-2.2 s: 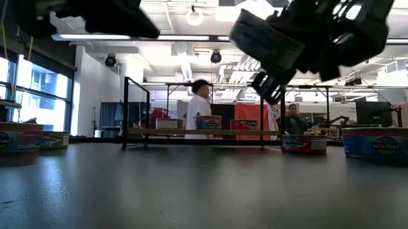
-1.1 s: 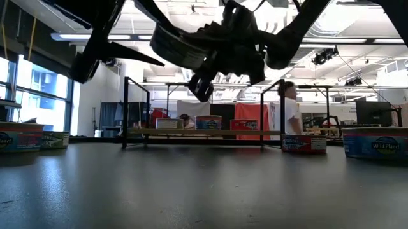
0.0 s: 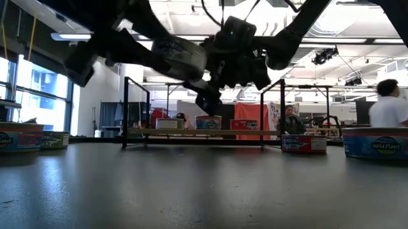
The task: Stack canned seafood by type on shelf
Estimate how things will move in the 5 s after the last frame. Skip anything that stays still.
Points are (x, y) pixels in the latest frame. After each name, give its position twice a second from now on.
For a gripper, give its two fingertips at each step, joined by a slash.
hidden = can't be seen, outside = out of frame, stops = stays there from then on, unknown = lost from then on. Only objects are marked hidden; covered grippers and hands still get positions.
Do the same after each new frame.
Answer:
green tuna can: (179, 59) (147, 82) (153, 99) (162, 110) (162, 119) (161, 123) stops
blue Wild Planet can: (11, 137) (11, 137) (11, 137) (11, 137) (11, 137) (11, 137) (11, 137) (11, 137) (11, 137) (15, 138) (26, 138)
green tuna can: (52, 140) (52, 140) (52, 140) (52, 140) (52, 140) (52, 140) (52, 140) (52, 140) (52, 140) (58, 140) (77, 139)
left gripper: (169, 69)/(173, 41) (142, 85)/(147, 67) (152, 103)/(157, 92) (160, 112)/(165, 103) (162, 117)/(168, 112) (173, 99)/(177, 96) (160, 90)/(164, 87) (73, 79)/(78, 76) (25, 107)/(35, 101) (11, 134)/(19, 125) (17, 138)/(25, 129)
right gripper: (183, 84)/(193, 46) (200, 135)/(194, 120) (215, 156)/(209, 150) (219, 158)/(215, 154) (218, 158)/(214, 154) (225, 149)/(221, 145) (266, 98)/(262, 94) (276, 83)/(272, 79) (273, 86)/(269, 83) (271, 89)/(268, 85) (271, 89)/(268, 85)

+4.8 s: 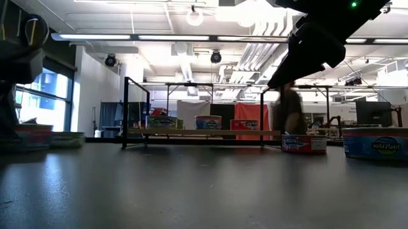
blue Wild Planet can: (20, 138) (33, 138) (70, 133) (78, 139) (81, 139) (86, 139) (95, 137) (120, 132) (126, 135) (127, 140) (131, 139)
green tuna can: (67, 140) (92, 139) (92, 139) hidden hidden hidden hidden (92, 139) stops
left gripper: (19, 139)/(22, 130) (13, 135)/(29, 127) (65, 124)/(84, 106) (96, 117)/(104, 113) (69, 131)/(81, 126) (79, 132)/(87, 126) (91, 129)/(97, 122) (111, 111)/(116, 106) (124, 116)/(130, 110) (135, 127)/(143, 118) (136, 135)/(142, 128)

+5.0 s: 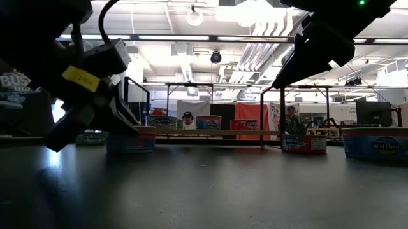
blue Wild Planet can: (131, 139) (149, 137) (176, 128) (204, 119) (208, 119) (206, 120) (206, 121) (206, 121) (206, 121) (206, 121) hidden
red tuna can: (304, 144) (304, 144) (304, 144) (304, 144) (304, 144) (304, 144) (304, 144) (304, 144) (292, 144) (257, 144) (243, 144)
left gripper: (136, 135)/(142, 128) (149, 128)/(154, 122) (176, 120)/(182, 115) (204, 112)/(210, 108) (202, 99)/(208, 96) (194, 85)/(198, 81) (177, 90)/(180, 87) (178, 92)/(181, 88) (176, 94)/(179, 90) (178, 97)/(182, 93) (203, 114)/(209, 107)
right gripper: (275, 89)/(272, 85) (280, 87)/(277, 83) (281, 87)/(278, 83) (282, 87)/(279, 83) (294, 94)/(290, 86) (308, 103)/(304, 90) (307, 122)/(307, 109) (298, 143)/(298, 134) (289, 141)/(288, 133) (256, 110)/(254, 105) (250, 90)/(247, 86)

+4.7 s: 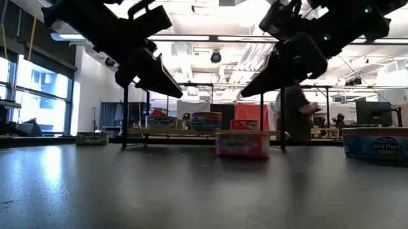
red tuna can: (243, 144) (243, 144) (247, 144) (252, 140) (252, 124) (251, 105) (249, 94) (245, 117) (245, 120) (246, 124) (246, 124)
left gripper: (179, 98)/(183, 94) (220, 124)/(226, 116) (241, 140)/(246, 131) (249, 132)/(255, 127) (233, 110)/(238, 106) (210, 86)/(214, 82) (189, 69)/(192, 66) (172, 85)/(175, 81) (173, 84)/(176, 80) (174, 83)/(177, 79) (171, 60)/(174, 56)
right gripper: (244, 97)/(241, 94) (254, 85)/(251, 81) (279, 63)/(275, 59) (280, 101)/(271, 93) (270, 105)/(265, 94) (260, 97)/(262, 83) (252, 96)/(258, 81) (251, 123)/(245, 113) (244, 117)/(239, 109) (236, 108)/(233, 105) (208, 116)/(205, 114)

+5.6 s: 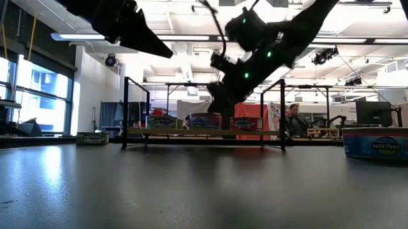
left gripper: (170, 58)/(173, 53) (168, 60)/(171, 56) (172, 55)/(175, 50) (172, 54)/(175, 49) (121, 22)/(125, 17) (87, 74)/(91, 71) (63, 119)/(67, 117) (77, 132)/(80, 130) (87, 131)/(90, 130) (91, 129)/(95, 127) (89, 130)/(93, 127)
right gripper: (210, 116)/(207, 112) (246, 96)/(244, 93) outside outside (300, 51)/(297, 48) (288, 74)/(284, 70) (277, 93)/(273, 89) (273, 94)/(270, 90) stops

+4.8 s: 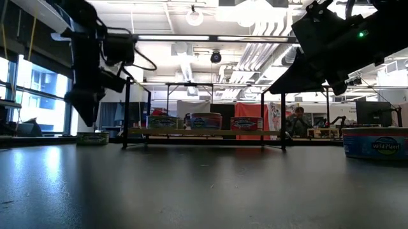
green tuna can: (92, 139) (92, 139) (94, 139) (101, 140) (103, 141) (116, 139) (124, 142) (126, 142) (138, 134) (144, 138) (149, 142)
left gripper: (89, 127)/(93, 123) (89, 135)/(92, 132) (92, 135)/(96, 132) (95, 136)/(100, 132) (90, 135)/(96, 132) (114, 129)/(120, 125) (129, 127)/(137, 122) (121, 144)/(129, 133) (129, 139)/(129, 128) (133, 133)/(137, 124) (136, 128)/(144, 121)

